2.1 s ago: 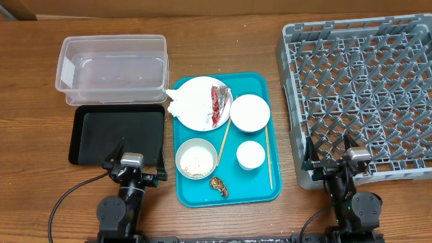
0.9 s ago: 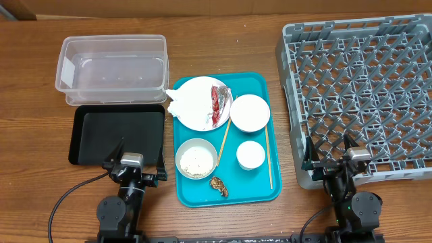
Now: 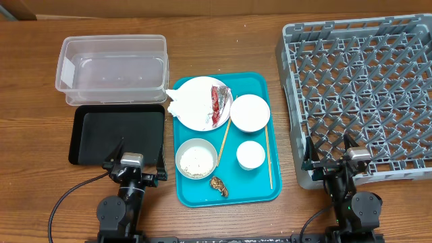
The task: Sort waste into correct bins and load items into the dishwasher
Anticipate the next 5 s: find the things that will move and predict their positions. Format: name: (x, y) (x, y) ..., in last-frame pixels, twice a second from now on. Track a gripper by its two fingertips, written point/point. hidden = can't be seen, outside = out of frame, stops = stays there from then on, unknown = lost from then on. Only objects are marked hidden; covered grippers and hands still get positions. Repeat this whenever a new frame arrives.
red foil wrapper: (219, 103) (219, 103) (219, 103) (219, 103) (219, 103) (219, 103) (219, 103) (216, 103) (207, 100) (203, 98) (203, 98)
robot's left gripper: (125, 141)/(161, 145) (126, 143)/(160, 144) (121, 133)/(157, 133) (126, 132)/(162, 129) (134, 125)/(168, 121) (166, 97)/(198, 100) (191, 101)/(215, 105) (200, 114)/(205, 115) (198, 108)/(198, 108) (164, 68)/(164, 68) (143, 65)/(163, 64)
robot's right gripper: (306, 140)/(343, 137) (307, 140)/(342, 138) (313, 132)/(350, 133) (308, 121)/(345, 126) (304, 128)/(341, 133) stops

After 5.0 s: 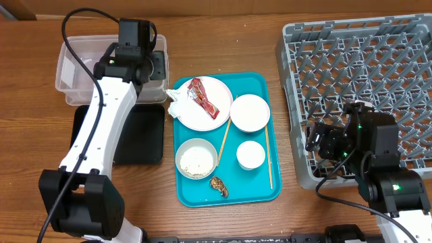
red foil wrapper: (203, 98) (203, 98) (205, 99) (204, 101) hidden hidden hidden (138, 78) stops
robot's left gripper: (140, 65)/(160, 64) (195, 83)/(215, 82) (201, 106)/(218, 104) (206, 110)/(207, 110) (171, 66)/(171, 66) (133, 72)/(149, 68) (177, 78)/(196, 81) (176, 94)/(195, 99) (177, 105)/(194, 109) (184, 110)/(184, 110) (165, 69)/(165, 69)

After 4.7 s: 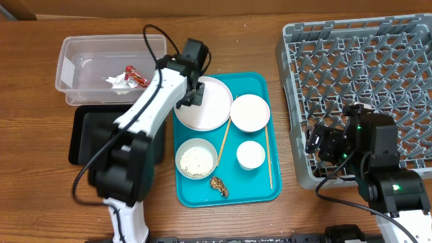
grey bowl: (196, 159) (196, 159) (196, 159) (196, 159) (196, 157) (194, 151) (192, 145) (168, 132) (145, 124) (141, 122) (138, 117)
white rice: (196, 162) (196, 162) (196, 162) (196, 162) (196, 161) (195, 155) (193, 149) (168, 136) (144, 130) (135, 139) (136, 141)
robot's left gripper: (184, 98)/(184, 98) (141, 62)/(147, 62) (141, 79)/(162, 77) (196, 121)/(217, 124) (207, 153)/(221, 155) (212, 160)/(214, 160) (210, 158)/(210, 158) (192, 133)/(192, 133) (161, 117)/(161, 117) (147, 118)/(147, 118) (138, 115)/(138, 115)

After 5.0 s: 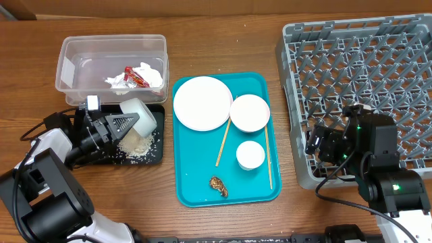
grey bowl: (138, 117) (138, 115) (138, 115) (141, 119) (172, 125) hidden hidden hidden hidden (193, 144) (193, 144)
robot's left gripper: (138, 115)/(138, 115) (137, 114)/(137, 114) (137, 114)/(137, 114) (138, 116)/(138, 116) (172, 123)/(172, 123) (214, 149)/(214, 149) (206, 150)/(207, 150) (204, 145)/(216, 152) (211, 164)/(227, 171) (212, 181)/(229, 192) (208, 184)/(226, 194)

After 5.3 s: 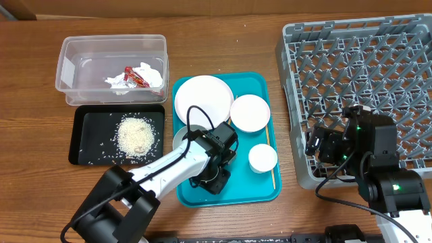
white cup: (263, 159) (263, 159) (263, 159) (263, 159) (263, 159) (263, 159) (263, 159) (263, 159) (263, 159) (258, 158) (251, 112)
robot's left gripper: (210, 187)/(216, 190) (209, 180)/(213, 182) (165, 129)/(170, 130) (111, 126)/(115, 124) (102, 144)/(105, 142) (96, 151)/(111, 141) (120, 102)/(138, 95) (211, 120)/(229, 125) (248, 144)/(260, 152) (249, 150)/(249, 150) (238, 109)/(238, 109)
robot's right gripper: (304, 136)/(340, 142) (304, 136)/(340, 142) (304, 136)/(340, 142) (304, 136)/(340, 142) (304, 136)/(340, 142) (304, 136)/(340, 142) (304, 134)/(340, 139) (303, 133)/(339, 139) (305, 131)/(342, 137) (306, 133)/(344, 139) (318, 123)/(355, 134)

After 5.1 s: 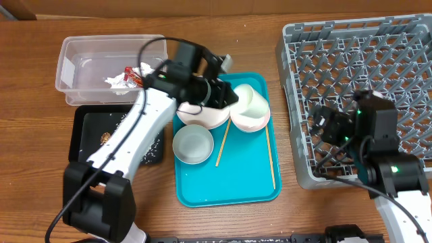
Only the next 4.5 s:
white cup: (250, 102) (253, 93) (256, 95) (257, 96) (258, 97) (259, 99) (286, 92) hidden hidden (419, 131)
robot's left gripper: (237, 97)/(237, 97) (242, 91)/(242, 91) (245, 92)/(245, 92) (246, 93)/(246, 93) (248, 94)/(248, 94) (243, 95)/(248, 93) (193, 100)/(210, 98) (166, 93)/(186, 92) stops
robot's right gripper: (308, 115)/(343, 124) (260, 113)/(280, 101) (255, 115)/(265, 95) (255, 116)/(263, 98) (256, 111)/(260, 99) (256, 113)/(262, 104) (283, 106)/(301, 106) (382, 97)/(404, 110) outside (427, 127)/outside

